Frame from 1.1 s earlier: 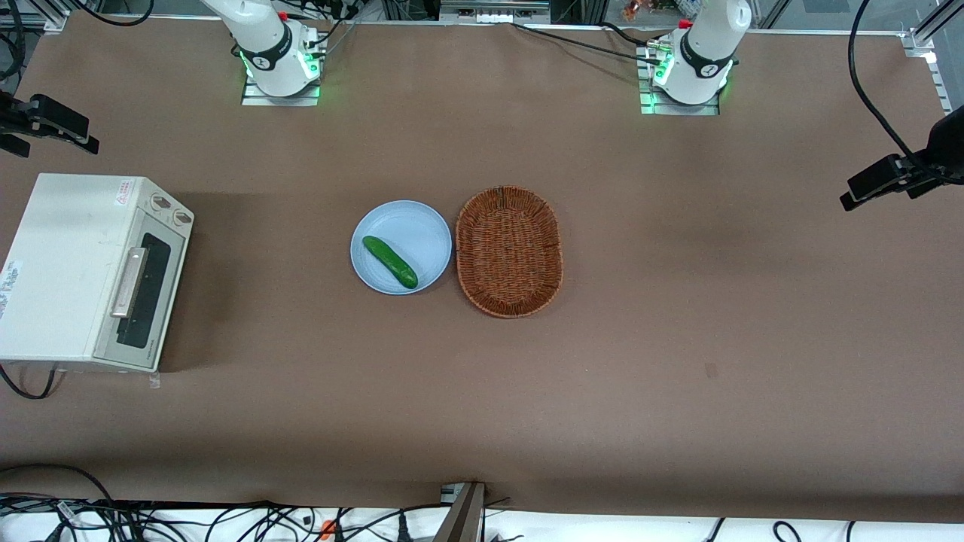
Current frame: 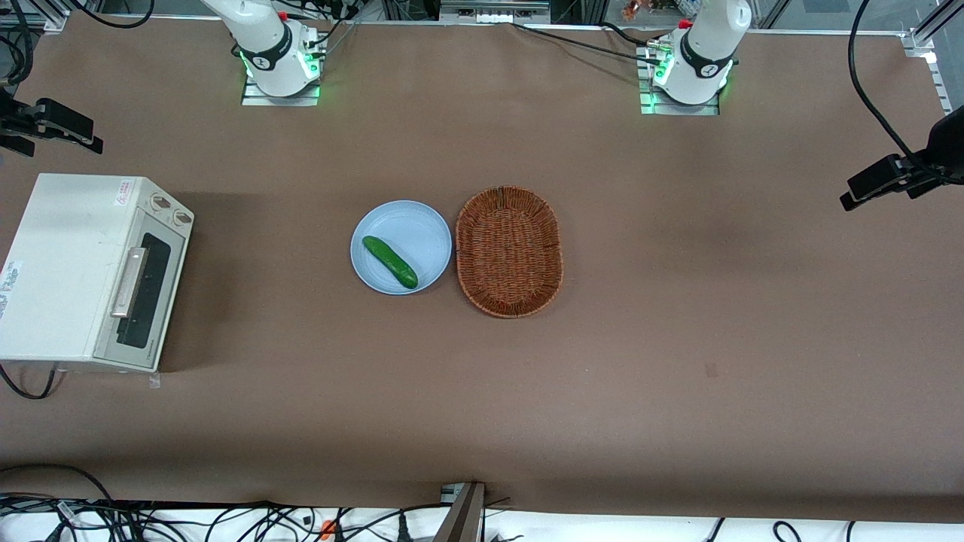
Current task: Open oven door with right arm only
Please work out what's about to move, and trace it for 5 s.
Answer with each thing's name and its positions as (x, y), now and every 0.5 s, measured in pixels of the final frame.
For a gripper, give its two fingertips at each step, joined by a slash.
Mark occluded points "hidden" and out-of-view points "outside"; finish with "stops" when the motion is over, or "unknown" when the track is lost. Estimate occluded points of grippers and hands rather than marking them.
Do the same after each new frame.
gripper: (37, 151)/(98, 149) (36, 151)/(98, 149) (48, 157)/(109, 154) (103, 188)/(158, 186) (143, 226)/(182, 224) (160, 235)/(161, 235) (131, 245)/(131, 245) (126, 255)/(127, 255) (131, 264)/(131, 264) (133, 265)/(133, 265) (152, 267)/(153, 267)

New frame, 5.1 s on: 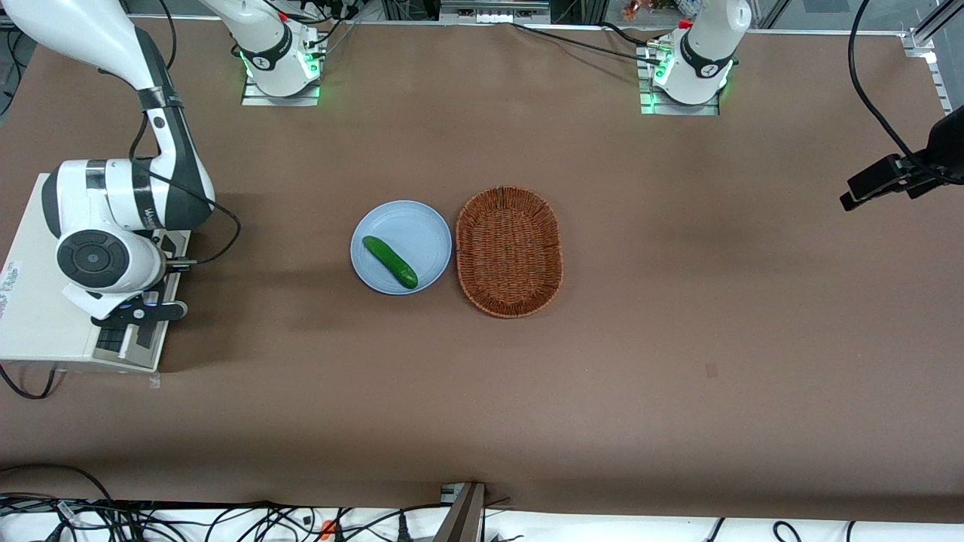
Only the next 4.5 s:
oven door with glass window: (155, 292) (173, 293) (190, 299) (202, 303) stops
gripper: (157, 268)/(158, 268) (200, 277)/(200, 277) (235, 290)/(235, 290) (250, 296)/(251, 296) (255, 296)/(255, 296) (258, 299)/(259, 299) (218, 282)/(222, 282) (141, 223)/(175, 222) (97, 194)/(154, 192) (62, 164)/(124, 163)

